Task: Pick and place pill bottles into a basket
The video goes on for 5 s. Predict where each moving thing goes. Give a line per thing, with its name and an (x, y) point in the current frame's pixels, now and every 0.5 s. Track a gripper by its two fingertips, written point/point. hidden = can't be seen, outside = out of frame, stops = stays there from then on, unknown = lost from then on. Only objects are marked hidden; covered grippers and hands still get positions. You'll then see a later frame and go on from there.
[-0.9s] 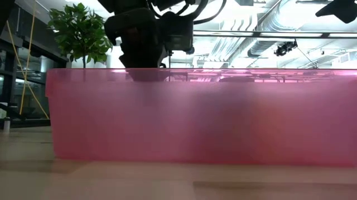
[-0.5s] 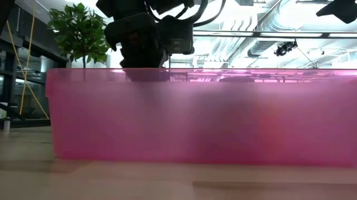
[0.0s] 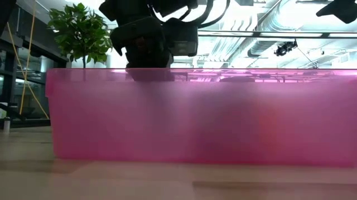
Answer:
robot's left gripper: (171, 118)/(169, 112) (167, 117)/(162, 111) (186, 80)/(182, 63) (207, 1)/outside outside outside outside (94, 14)/outside (99, 27)/(93, 7) (101, 31)/(96, 12) (102, 42)/(97, 24)
robot's right gripper: outside/(317, 14) outside/(317, 14) outside/(319, 13) outside/(319, 13) outside/(320, 14) outside/(315, 1) outside outside outside (298, 4)/(283, 18) (299, 8)/(283, 22)

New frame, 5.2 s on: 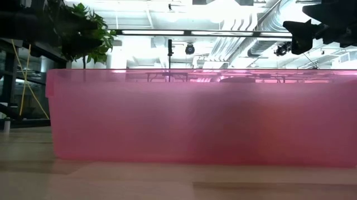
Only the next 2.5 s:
robot's left gripper: (102, 42)/(97, 23) (100, 60)/(91, 39) (96, 74)/(88, 55) stops
robot's right gripper: (301, 9)/(284, 23) (312, 7)/(290, 21) (317, 20)/(293, 33) (299, 46)/(284, 56) (295, 48)/(281, 58) (295, 49)/(281, 59)

